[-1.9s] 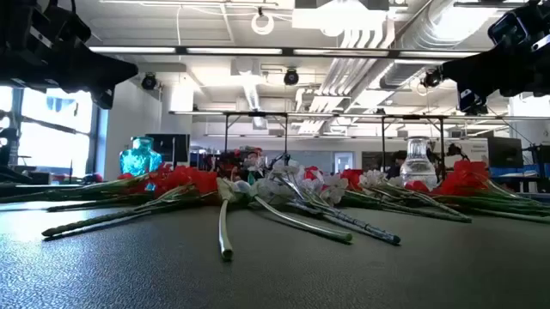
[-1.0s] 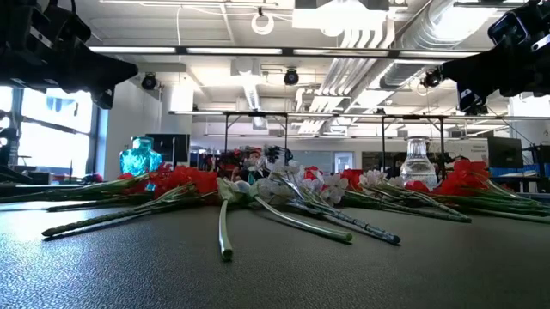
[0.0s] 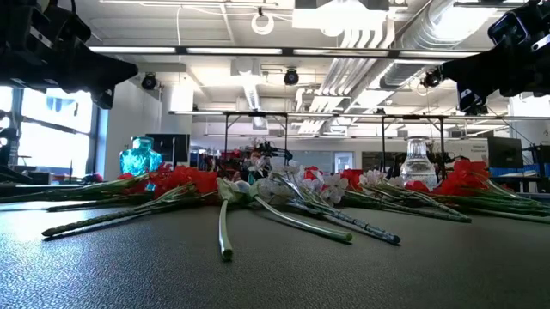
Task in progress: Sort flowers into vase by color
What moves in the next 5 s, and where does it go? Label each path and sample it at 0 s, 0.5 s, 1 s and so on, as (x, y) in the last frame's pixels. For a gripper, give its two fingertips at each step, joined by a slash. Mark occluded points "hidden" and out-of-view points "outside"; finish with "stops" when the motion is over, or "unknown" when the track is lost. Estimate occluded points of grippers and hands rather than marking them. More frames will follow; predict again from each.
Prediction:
white flower bunch: (397, 191) (397, 191) (397, 191) (397, 191) (397, 191) (397, 191) (397, 191) (395, 192) (389, 179) (379, 110) (387, 44)
right gripper: (439, 70)/(442, 67) (439, 70)/(442, 67) (438, 66)/(441, 64) (434, 44)/(438, 42) (425, 30)/(431, 29) (415, 116)/(430, 116) (405, 192)/(426, 191) (401, 201)/(414, 197) (408, 191)/(413, 190) (390, 121)/(395, 123) (389, 56)/(395, 53)

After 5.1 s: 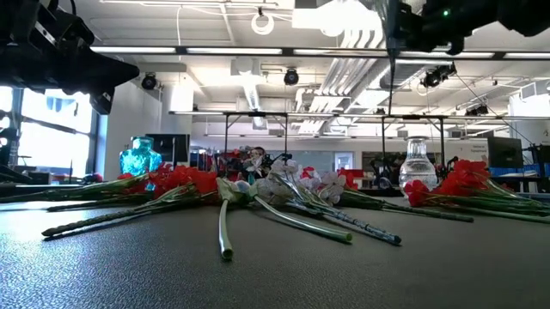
white flower bunch: (388, 31) (400, 41) (406, 62) (408, 91) (404, 112) stops
red flower bunch: (116, 186) (116, 186) (116, 186) (116, 186) (116, 186) (116, 186) (116, 186) (116, 186) (116, 186) (116, 186) (125, 169)
left gripper: (139, 73)/(137, 70) (139, 73)/(137, 70) (139, 73)/(137, 70) (139, 73)/(137, 70) (139, 73)/(137, 70) (139, 79)/(136, 76) (137, 108)/(133, 105) (119, 140)/(114, 138) (59, 179)/(50, 176) (87, 194)/(66, 190) (97, 184)/(88, 183)
right gripper: (389, 43)/(394, 39) (392, 60)/(400, 56) (396, 78)/(402, 74) (399, 88)/(410, 86) (403, 95)/(424, 99) (396, 92)/(409, 101) (372, 126)/(385, 132) (349, 153)/(363, 156) (334, 150)/(350, 150) stops

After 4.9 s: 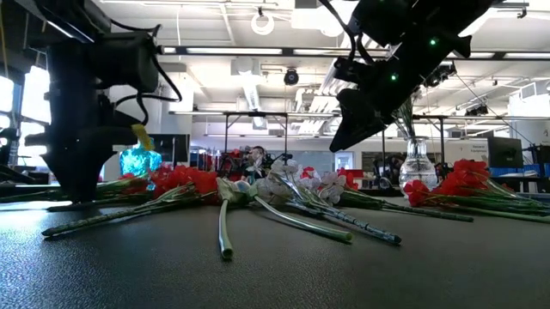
red flower bunch: (117, 187) (159, 96) (168, 27) (153, 48) (148, 73) (147, 93) (142, 102) (137, 106) stops
left gripper: (87, 203)/(77, 202) (139, 112)/(134, 109) (167, 39)/(163, 35) (154, 62)/(150, 55) (149, 76)/(144, 69) (146, 85)/(145, 67) (133, 90)/(140, 51) (131, 79)/(124, 69) (154, 57)/(143, 66) (162, 102)/(150, 109) (165, 114)/(152, 120)
right gripper: (332, 151)/(348, 150) (335, 152)/(345, 152) (327, 135)/(332, 139) (326, 133)/(330, 137) (325, 132)/(330, 135) (325, 131)/(329, 135) (325, 131)/(329, 135) (332, 134)/(339, 138) (375, 159)/(384, 165) (371, 169)/(386, 176) (369, 178)/(385, 183)

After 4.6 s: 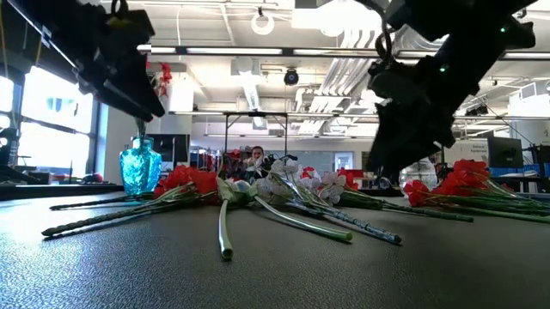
white flower bunch: (165, 193) (165, 193) (165, 193) (164, 193) (162, 193) (161, 193) (176, 154) (203, 90) (230, 26) (235, 26) (243, 31)
left gripper: (163, 114)/(150, 120) (166, 114)/(152, 120) (168, 115)/(154, 119) (165, 128)/(153, 130) (155, 160)/(145, 160) (144, 192)/(138, 190) (156, 169)/(151, 166) (181, 110)/(177, 108) (207, 52)/(203, 49) (236, 23)/(232, 19) (250, 34)/(246, 31)
right gripper: (367, 170)/(384, 177) (370, 181)/(385, 185) (373, 191)/(386, 193) (374, 174)/(384, 176) (372, 115)/(379, 124) (370, 55)/(373, 72) (344, 46)/(348, 63) (301, 69)/(308, 84) (259, 93)/(269, 106) (247, 34)/(258, 50) (260, 3)/(265, 20)

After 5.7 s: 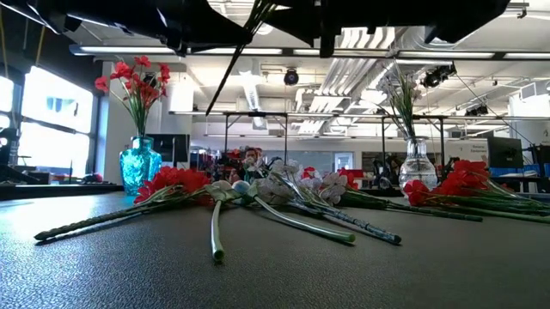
white flower bunch: (246, 33) (248, 36) (341, 35) (418, 37) (414, 59) (410, 82) (412, 101) (413, 110) stops
left gripper: (252, 39)/(247, 36) (253, 42)/(247, 44) (237, 72)/(233, 74) (226, 95)/(221, 98) (227, 94)/(222, 98) (227, 94)/(222, 98) (227, 94)/(222, 98) (218, 94)/(212, 99) (167, 107)/(159, 114) (124, 148)/(111, 157) (166, 176)/(148, 180)
right gripper: (261, 0)/(262, 20) (256, 4)/(258, 12) (343, 19)/(347, 20) (414, 30)/(419, 26) (404, 51)/(411, 48) (402, 68)/(413, 67) (412, 72)/(428, 74) (409, 64)/(423, 72) (371, 76)/(373, 93) (348, 90)/(350, 105) (343, 95)/(346, 108)

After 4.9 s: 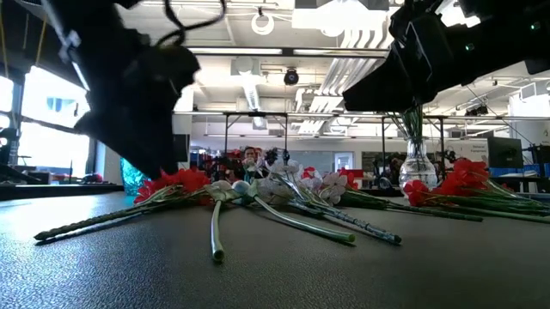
red flower bunch: (155, 199) (135, 197) (114, 194) (114, 194) (128, 174) (156, 94) (170, 11) (147, 38) (146, 55) (150, 76) (150, 96)
left gripper: (174, 174)/(156, 179) (133, 181)/(113, 181) (91, 188)/(69, 183) (104, 203)/(85, 193) (114, 185)/(107, 181) (151, 100)/(146, 97) (174, 8)/(169, 7) (149, 42)/(144, 37) (145, 62)/(141, 57) (147, 79)/(143, 74) (146, 86)/(142, 80)

